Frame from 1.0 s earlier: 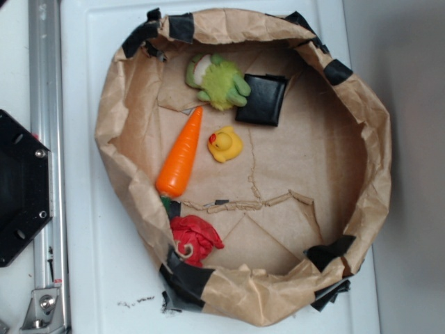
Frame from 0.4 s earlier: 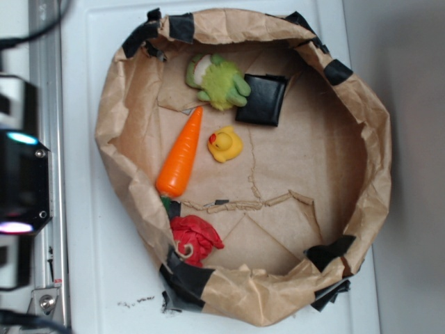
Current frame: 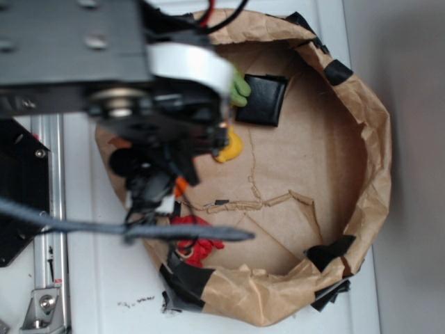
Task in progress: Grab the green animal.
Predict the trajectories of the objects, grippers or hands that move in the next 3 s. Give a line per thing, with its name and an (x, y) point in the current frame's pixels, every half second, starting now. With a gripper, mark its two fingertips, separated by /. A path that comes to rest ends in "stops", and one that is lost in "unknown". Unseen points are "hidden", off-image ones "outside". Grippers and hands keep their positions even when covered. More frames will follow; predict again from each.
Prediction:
green plush frog: (217, 81) hidden hidden hidden (221, 75) (204, 66) (195, 78)
robot gripper: (198, 66)/(191, 170) (221, 63)/(214, 147) (219, 59)/(209, 118) (226, 57)/(215, 106) (233, 56)/(221, 94) (218, 49)/(210, 82) (219, 59)/(210, 97)

